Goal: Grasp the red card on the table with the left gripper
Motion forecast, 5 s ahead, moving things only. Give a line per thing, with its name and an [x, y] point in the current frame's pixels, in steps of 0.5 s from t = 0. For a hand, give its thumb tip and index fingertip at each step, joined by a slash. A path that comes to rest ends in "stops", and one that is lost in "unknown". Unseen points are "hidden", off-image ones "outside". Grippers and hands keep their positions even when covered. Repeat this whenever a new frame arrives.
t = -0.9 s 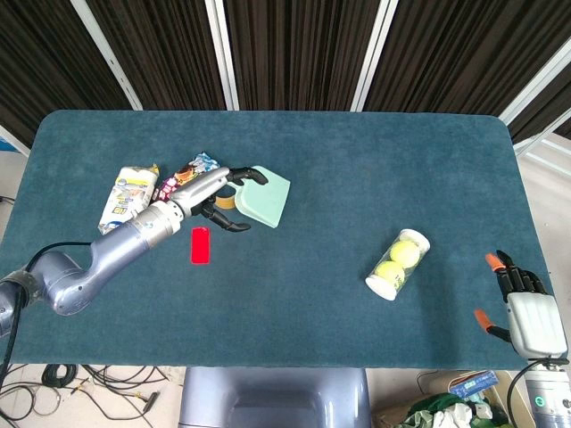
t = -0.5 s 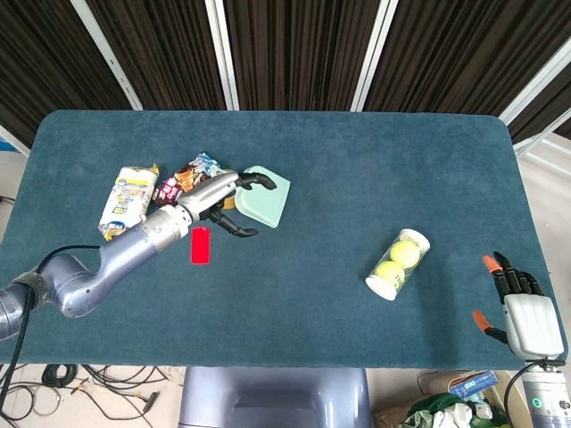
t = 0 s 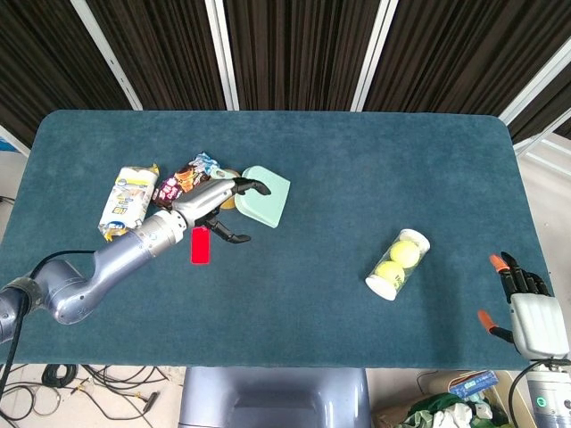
left robot hand: [251, 238]/[270, 193] [196, 226]/[198, 207] [157, 233]/[164, 203] [173, 230]/[182, 208] [190, 232]/[199, 216] [196, 235]/[203, 220] [201, 237]/[206, 225] [202, 237]/[206, 228] [202, 237]/[206, 229] [203, 237]/[205, 232] [201, 238]/[203, 234]

